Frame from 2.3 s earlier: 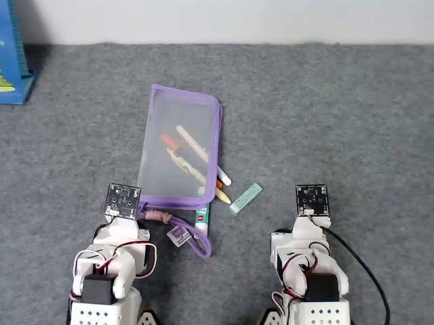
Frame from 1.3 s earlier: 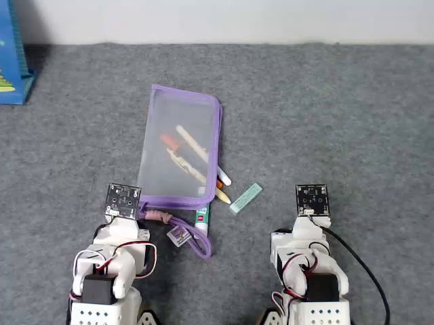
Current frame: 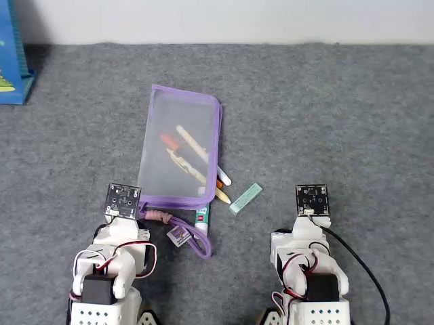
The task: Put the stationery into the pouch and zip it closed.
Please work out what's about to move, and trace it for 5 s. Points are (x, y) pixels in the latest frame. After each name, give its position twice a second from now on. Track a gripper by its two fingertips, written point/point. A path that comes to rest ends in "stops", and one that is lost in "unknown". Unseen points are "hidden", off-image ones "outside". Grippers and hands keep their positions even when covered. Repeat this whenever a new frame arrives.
purple mesh zipper pouch: (180, 148) (180, 148) (180, 148) (180, 148) (180, 148) (180, 148) (182, 148) (189, 148) (197, 148) (202, 148) (203, 148)
right gripper: (293, 233)/(300, 232) (274, 236)/(281, 235) (259, 226)/(268, 224) (232, 229)/(245, 222) (205, 245)/(220, 233) (203, 243)/(210, 235) (231, 223)/(237, 218) (274, 220)/(280, 217) (295, 218)/(316, 211) (300, 210)/(343, 195) (288, 211)/(329, 198)

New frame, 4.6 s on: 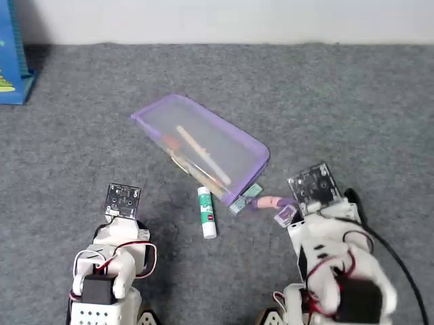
purple mesh zipper pouch: (203, 148) (203, 148) (203, 148) (203, 148) (203, 148) (206, 150) (202, 156) (202, 158) (202, 158) (204, 164) (204, 165)
left gripper: (124, 226)/(131, 227) (124, 226)/(131, 227) (124, 226)/(131, 227) (124, 226)/(131, 227) (124, 226)/(131, 227) (124, 226)/(131, 227) (124, 226)/(131, 227) (124, 225)/(131, 226) (126, 205)/(133, 205) (159, 206)/(194, 221) (165, 197)/(201, 216)
right gripper: (301, 208)/(349, 192) (285, 212)/(324, 200) (247, 222)/(276, 207) (238, 222)/(257, 210) (241, 219)/(250, 213) (242, 207)/(249, 202) (225, 215)/(231, 210) (219, 218)/(225, 213) (218, 218)/(224, 213) (212, 225)/(218, 220) (212, 228)/(218, 223)

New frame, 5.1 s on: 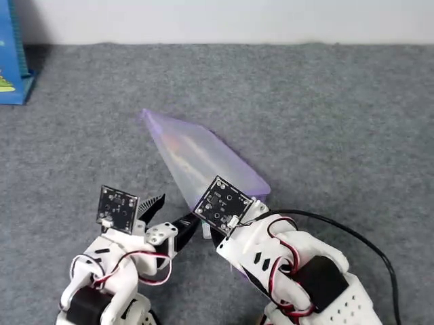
purple mesh zipper pouch: (204, 165) (203, 156) (229, 174) (220, 171) (232, 178) (228, 181) (201, 184) (147, 177) (146, 188) stops
left gripper: (165, 194)/(199, 213) (172, 192)/(183, 196) (169, 192)/(175, 194) (159, 189)/(165, 190) (167, 196)/(189, 207) (168, 193)/(195, 210) (151, 183)/(158, 188) (95, 181)/(103, 184) (94, 192)/(102, 193) stops
right gripper: (212, 229)/(218, 223) (209, 236)/(215, 230) (241, 231)/(248, 226) (272, 234)/(279, 230) (279, 233)/(287, 229) (283, 231)/(299, 224) (292, 223)/(340, 206) (298, 219)/(341, 204) (264, 207)/(298, 196) (245, 199)/(272, 197) (241, 197)/(263, 199)

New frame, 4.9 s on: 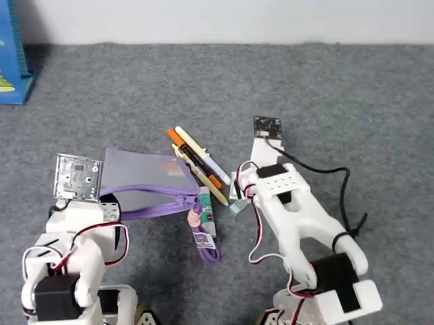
purple mesh zipper pouch: (148, 185) (148, 185) (147, 184) (144, 184) (143, 181) (143, 179) (142, 179) (142, 181) (141, 182) (138, 181) (134, 179)
mint green eraser: (245, 198) (249, 206) (250, 196) (237, 171) (201, 156) (161, 155) (130, 162) (132, 163) (134, 164) (132, 169) (128, 176)
left gripper: (97, 194)/(104, 194) (97, 194)/(104, 194) (95, 191)/(103, 192) (91, 185)/(99, 186) (90, 180)/(98, 181) (91, 178)/(99, 179) (90, 178)/(98, 179) (91, 179)/(99, 180) (91, 179)/(99, 181) (89, 179)/(97, 180) (84, 178)/(92, 179)
right gripper: (240, 196)/(263, 199) (244, 199)/(260, 201) (242, 190)/(257, 188) (227, 168)/(246, 160) (191, 156)/(211, 143) (150, 157)/(168, 140) (118, 165)/(133, 148) (123, 164)/(141, 142) (127, 163)/(148, 136) (145, 161)/(165, 137) (173, 159)/(187, 144)

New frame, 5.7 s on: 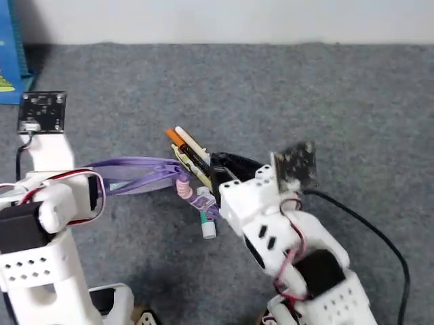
purple mesh zipper pouch: (128, 176) (124, 179) (120, 182) (119, 183) (119, 183) (119, 183) (119, 184) (119, 184) (117, 184) (113, 184) (113, 186)
mint green eraser: (122, 186) (119, 188) (115, 190) (114, 191) stops
green and white glue stick: (207, 213) (207, 213) (207, 213) (207, 213) (202, 215) (213, 225) (192, 211) (177, 200) hidden (210, 209) (208, 207)
left gripper: (77, 177)/(85, 177) (74, 181)/(82, 181) (71, 185)/(79, 185) (70, 187)/(78, 187) (70, 187)/(78, 187) (70, 187)/(78, 187) (70, 187)/(78, 187) (70, 187)/(78, 187) (68, 187)/(76, 187) (65, 189)/(73, 189) (65, 191)/(73, 191)
right gripper: (212, 155)/(218, 154) (207, 173)/(219, 167) (203, 190)/(220, 181) (195, 205)/(215, 196) (192, 209)/(205, 202) (199, 216)/(211, 209) (185, 193)/(196, 186) (178, 178)/(187, 172) (186, 188)/(197, 181) (193, 205)/(211, 191) (196, 206)/(212, 194)

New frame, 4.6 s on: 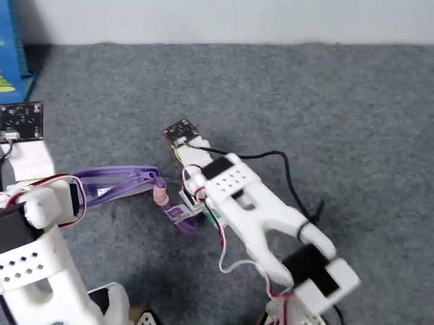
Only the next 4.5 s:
purple mesh zipper pouch: (113, 183) (113, 187) (114, 188) (116, 188) (127, 189) (137, 186) stops
mint green eraser: (111, 191) (112, 192) (112, 192) (113, 191) (120, 189) (125, 187) stops
green and white glue stick: (210, 209) (208, 207) (215, 206) (226, 209) (234, 216) (196, 209) (140, 190) (129, 172) (123, 183) (118, 190)
left gripper: (64, 189)/(72, 189) (65, 192)/(73, 192) (66, 192)/(74, 192) (68, 192)/(76, 192) (79, 189)/(87, 189) (87, 188)/(96, 188) stops
right gripper: (195, 209)/(214, 193) (196, 205)/(211, 194) (204, 202)/(216, 194) (214, 203)/(227, 196) (220, 213)/(235, 202) (177, 212)/(196, 190) (125, 196)/(144, 171) (113, 174)/(132, 153) (129, 176)/(147, 153) (187, 173)/(209, 156)

